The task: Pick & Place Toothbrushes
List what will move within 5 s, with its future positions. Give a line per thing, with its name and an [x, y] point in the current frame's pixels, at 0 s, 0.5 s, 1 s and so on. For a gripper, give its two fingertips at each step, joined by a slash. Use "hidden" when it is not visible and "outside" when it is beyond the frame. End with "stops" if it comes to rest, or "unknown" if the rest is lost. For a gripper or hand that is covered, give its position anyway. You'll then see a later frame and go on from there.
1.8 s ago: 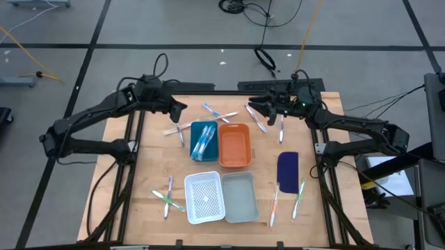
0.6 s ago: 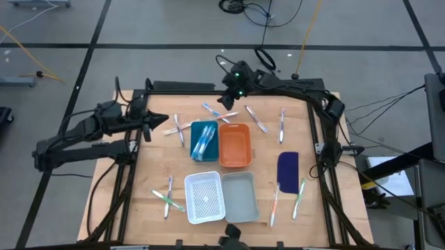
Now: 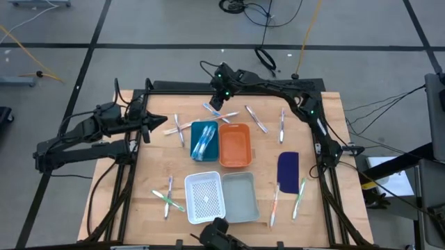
robot's left gripper: [168, 117]/[168, 118] [168, 116]/[168, 116] [185, 115]/[185, 116] [199, 99]/[199, 99] [209, 94]/[209, 94] [207, 98]/[210, 100] [195, 100]/[199, 105] [206, 102]/[208, 107] [227, 96]/[233, 96] [225, 94]/[232, 91] [221, 104]/[228, 101]
robot's right gripper: [210, 104]/[214, 99] [206, 109]/[210, 103] [198, 101]/[201, 94] [221, 88]/[224, 81] [245, 82]/[249, 76] [247, 82]/[250, 76] [247, 82]/[250, 76] [247, 82]/[250, 77] [247, 83]/[250, 78] stops

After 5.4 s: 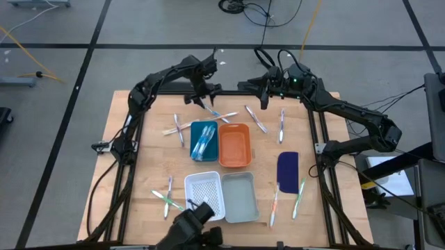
robot's left gripper: [204, 109]/[212, 107] [191, 106]/[199, 106] [190, 93]/[191, 99] [184, 94]/[183, 96] [190, 93]/[190, 93] [209, 97]/[209, 98] [219, 107]/[218, 108] [216, 98]/[216, 98] [211, 87]/[211, 87] [205, 82]/[205, 82] [206, 87]/[206, 87]
robot's right gripper: [245, 87]/[248, 81] [246, 87]/[248, 81] [246, 86]/[248, 81] [246, 86]/[248, 80] [246, 88]/[249, 84] [247, 88]/[250, 84] [247, 88]/[250, 84] [244, 102]/[247, 98] [238, 105]/[241, 101] [235, 108]/[237, 104] [236, 114]/[238, 109]

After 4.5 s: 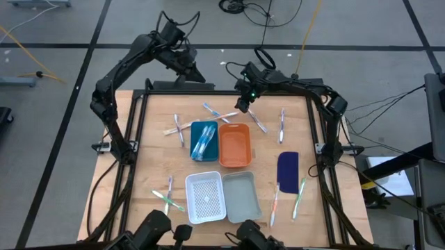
robot's left gripper: [205, 82]/[205, 82] [206, 87]/[206, 87] [206, 88]/[206, 88] [208, 89]/[208, 90] [211, 91]/[211, 92] [210, 88]/[210, 88] [209, 87]/[209, 87] [201, 82]/[201, 82] [201, 82]/[201, 82] [192, 77]/[192, 78] [180, 73]/[180, 74]
robot's right gripper: [235, 108]/[237, 104] [236, 114]/[238, 109] [239, 114]/[239, 108] [238, 114]/[238, 107] [243, 115]/[244, 108] [233, 109]/[234, 102] [220, 85]/[222, 79] [237, 80]/[242, 73] [241, 89]/[245, 82] [234, 75]/[238, 67] [219, 60]/[222, 52]

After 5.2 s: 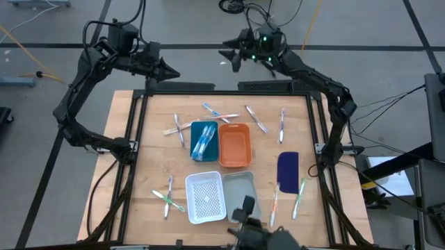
purple and white toothbrush: [256, 119] [256, 119] [256, 119] [256, 119] [256, 119] [256, 119] [257, 119] [260, 118] [258, 113] [255, 108] [253, 115]
robot's left gripper: [179, 74]/[179, 75] [179, 75]/[179, 75] [180, 76]/[180, 76] [181, 78]/[181, 78] [181, 77]/[181, 77] [181, 78]/[181, 79] [181, 78]/[181, 79] [181, 78]/[181, 79] [181, 79]/[181, 79] [193, 90]/[193, 91] [189, 112]/[189, 112]
robot's right gripper: [220, 50]/[224, 43] [236, 25]/[242, 17] [225, 53]/[229, 46] [221, 85]/[223, 80] [235, 104]/[236, 97] [250, 111]/[253, 105] [253, 114]/[256, 107] [254, 112]/[255, 110] [253, 109]/[253, 109] [247, 105]/[247, 104] [244, 112]/[245, 111]

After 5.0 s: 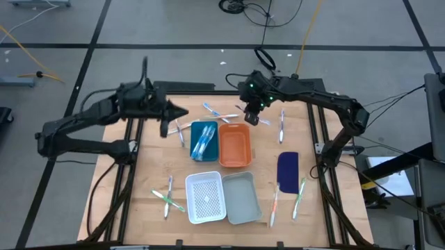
purple and white toothbrush: [253, 115] [246, 131] [242, 135] [237, 139] [236, 142] [238, 143] [238, 146] [238, 148] stops
robot's left gripper: [189, 112]/[189, 112] [178, 130]/[178, 130] [172, 136]/[172, 136] [172, 139]/[172, 139] [172, 139]/[172, 139] [172, 139]/[172, 139] [172, 139]/[172, 139] [172, 139]/[172, 139] [172, 139]/[172, 139] [172, 138]/[172, 139] [181, 127]/[181, 128]
robot's right gripper: [244, 112]/[245, 111] [236, 127]/[236, 126] [223, 133]/[224, 132] [228, 134]/[228, 133] [228, 136]/[229, 136] [231, 137]/[232, 137] [231, 139]/[231, 139] [228, 139]/[229, 138] [229, 139]/[233, 136] [226, 122]/[230, 120] [224, 100]/[224, 100]

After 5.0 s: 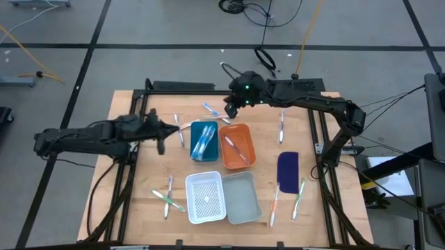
robot's left gripper: [181, 127]/[181, 128] [195, 112]/[195, 112] [204, 103]/[204, 103] [210, 98]/[210, 99] [212, 99]/[212, 100] [194, 93]/[194, 93] [191, 83]/[191, 83] [189, 85]/[189, 85] [188, 94]/[188, 94] [203, 100]/[203, 100] [218, 109]/[217, 109]
robot's right gripper: [224, 100]/[224, 100] [226, 95]/[226, 95] [230, 85]/[230, 85] [255, 89]/[255, 89] [267, 96]/[268, 96] stops

